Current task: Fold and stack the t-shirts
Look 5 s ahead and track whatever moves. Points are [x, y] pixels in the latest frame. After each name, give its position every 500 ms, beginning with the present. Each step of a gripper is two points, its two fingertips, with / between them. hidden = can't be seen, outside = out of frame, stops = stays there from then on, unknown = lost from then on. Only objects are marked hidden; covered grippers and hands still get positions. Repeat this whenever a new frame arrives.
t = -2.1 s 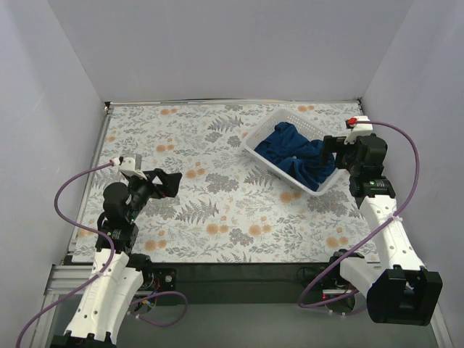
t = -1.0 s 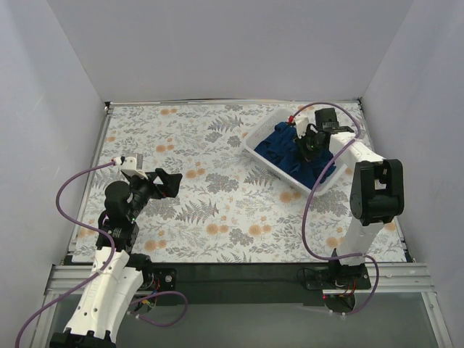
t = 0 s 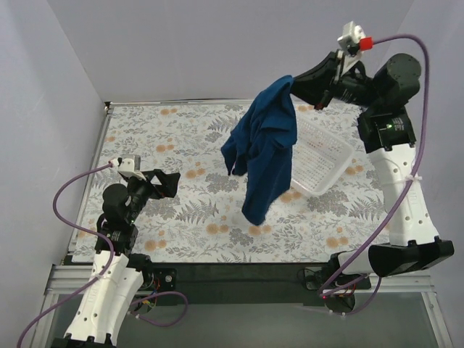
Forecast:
blue t-shirt with cartoon print: [263, 147] [259, 193] [249, 204] stops
white plastic basket: [296, 152] [296, 152] [296, 152] [296, 150] [295, 150] [282, 149] [192, 130] [141, 134] [124, 136] [117, 129] [115, 128]
robot's left gripper: [155, 171]/[179, 173] [155, 170]/[179, 172] [187, 159]/[205, 159] [234, 130]/[252, 132] [255, 136]/[259, 137] [243, 138]/[247, 138] [153, 141]/[157, 138] [127, 181]/[129, 176] [116, 174]/[117, 169] [115, 168]/[117, 157] [114, 161]/[116, 135]
robot's right gripper: [280, 83]/[281, 81] [248, 168]/[249, 166] [276, 170]/[290, 149] [295, 192]/[310, 173] [299, 188]/[314, 169] [302, 187]/[317, 168] [302, 187]/[317, 168] [302, 187]/[317, 169] [302, 187]/[317, 169] [302, 187]/[317, 170] [301, 192]/[314, 173]

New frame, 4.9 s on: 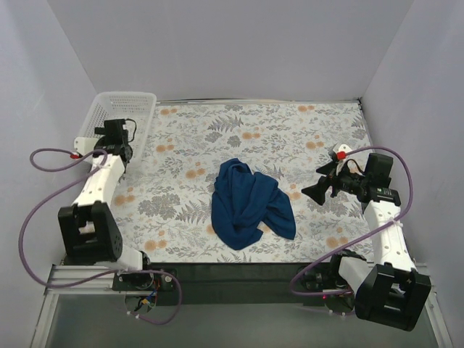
blue t-shirt with cartoon print: [249, 204] [249, 204] [249, 204] [249, 204] [248, 204] [244, 196] [239, 186] [244, 183] [245, 184] [245, 184] [241, 169]
robot's left gripper: [116, 164]/[117, 139] [162, 169]/[176, 156] [206, 197]/[220, 190] [223, 186]/[225, 185] [221, 173]/[223, 172] [201, 153]/[203, 152] [177, 147]/[180, 146] [183, 142]/[185, 141] [208, 172]/[210, 172] [200, 162]/[203, 162] [174, 130]/[176, 130]
robot's right gripper: [302, 189]/[316, 170] [290, 207]/[298, 189] [286, 202]/[296, 188] [288, 201]/[298, 188] [282, 208]/[291, 199] [300, 177]/[301, 176] [329, 156]/[331, 154] [339, 143]/[342, 142] [338, 175]/[340, 173] [338, 168]/[340, 167] [346, 137]/[349, 136]

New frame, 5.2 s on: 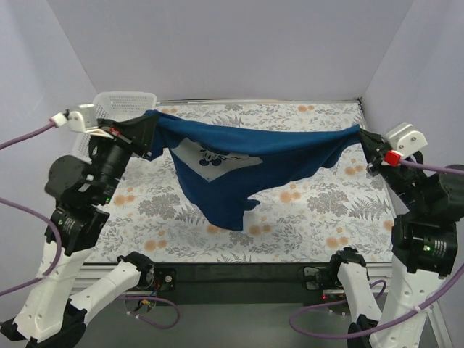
blue t-shirt with cartoon print: [239, 159] [236, 174] [234, 195] [242, 207] [242, 207] [242, 207] [243, 206] [243, 200] [239, 189] stops
robot's left gripper: [154, 112]/[156, 112] [138, 97]/[140, 97] [216, 149]/[218, 149] [202, 132]/[220, 129] [183, 220]/[197, 207] [180, 252]/[190, 242] [184, 256]/[190, 249] [186, 224]/[188, 222] [165, 181]/[167, 179] [163, 172]/[164, 170] [164, 171]/[165, 169]
robot's right gripper: [356, 127]/[359, 125] [363, 132]/[367, 130] [320, 168]/[324, 167] [315, 175]/[335, 162] [310, 200]/[327, 186] [312, 202]/[328, 188] [313, 200]/[328, 187] [314, 203]/[329, 189] [315, 213]/[327, 202] [305, 216]/[311, 203] [295, 233]/[295, 223]

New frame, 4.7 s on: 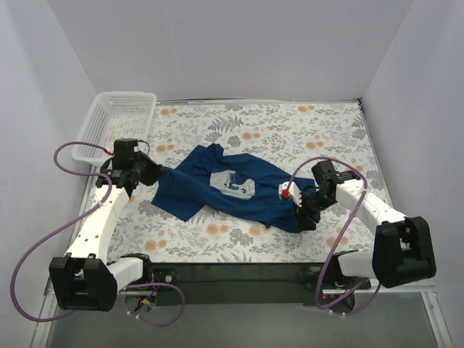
blue t-shirt with cartoon print: [238, 189] [235, 186] [235, 184] [235, 183] [235, 183] [235, 183] [233, 176] [229, 157] [224, 137] [233, 137] [247, 134]
robot's left gripper: [164, 171]/[166, 169] [161, 171]/[162, 169] [164, 171]/[166, 169] [166, 169]/[168, 167] [167, 169]/[168, 168] [168, 174]/[169, 172] [163, 172]/[165, 170] [143, 139]/[144, 137] [109, 74]/[109, 72] [98, 70]/[98, 67] [144, 67]/[144, 65]
robot's right gripper: [296, 231]/[296, 218] [298, 215]/[298, 213] [305, 180]/[313, 170] [281, 219]/[283, 204] [304, 185]/[312, 178] [309, 191]/[317, 186] [319, 180]/[321, 179] [337, 148]/[339, 146] [389, 62]/[392, 59] [409, 71]/[414, 68] [361, 66]/[364, 64]

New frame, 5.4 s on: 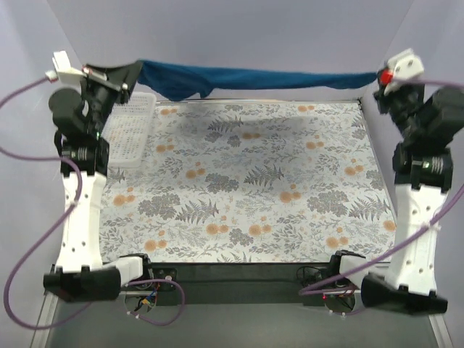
blue t-shirt with cartoon print: [249, 80] [249, 149] [249, 178] stops
robot's left gripper: [141, 65]/[141, 62] [182, 192]/[182, 190] [179, 209]/[179, 207] [167, 199]/[178, 188] [183, 149]/[195, 142] [190, 120]/[202, 115] [188, 120]/[200, 115] [187, 122]/[200, 117] [187, 121]/[200, 116] [187, 113]/[199, 107] [192, 116]/[200, 111]
robot's right gripper: [376, 74]/[379, 73] [327, 195]/[329, 194] [331, 211]/[332, 209] [324, 210]/[336, 190] [317, 161]/[332, 158] [312, 136]/[324, 135] [314, 134]/[324, 136] [315, 131]/[324, 133] [318, 134]/[322, 135] [321, 136]/[322, 136] [319, 138]/[320, 138]

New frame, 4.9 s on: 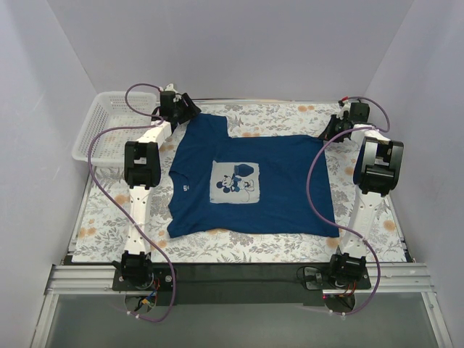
blue t-shirt with cartoon print: [249, 181] [249, 181] [249, 181] [250, 181] [250, 183] [250, 175] [246, 142] [243, 108] [243, 90] [247, 93] [250, 96]
robot's left gripper: [192, 116]/[200, 111] [191, 114]/[200, 110] [192, 116]/[198, 114] [196, 117]/[197, 117] [193, 139]/[195, 139] [193, 125]/[195, 125] [184, 109]/[186, 109] [146, 49]/[148, 48] outside outside outside
robot's right gripper: [319, 138]/[320, 138] [318, 138]/[319, 139] [317, 139]/[318, 139] [316, 141]/[318, 142] [318, 145]/[319, 145] [319, 142]/[321, 143] [324, 127]/[326, 127] [361, 67]/[363, 67] [421, 18]/[425, 17] [428, 15]/[432, 14] [403, 31]/[406, 31]

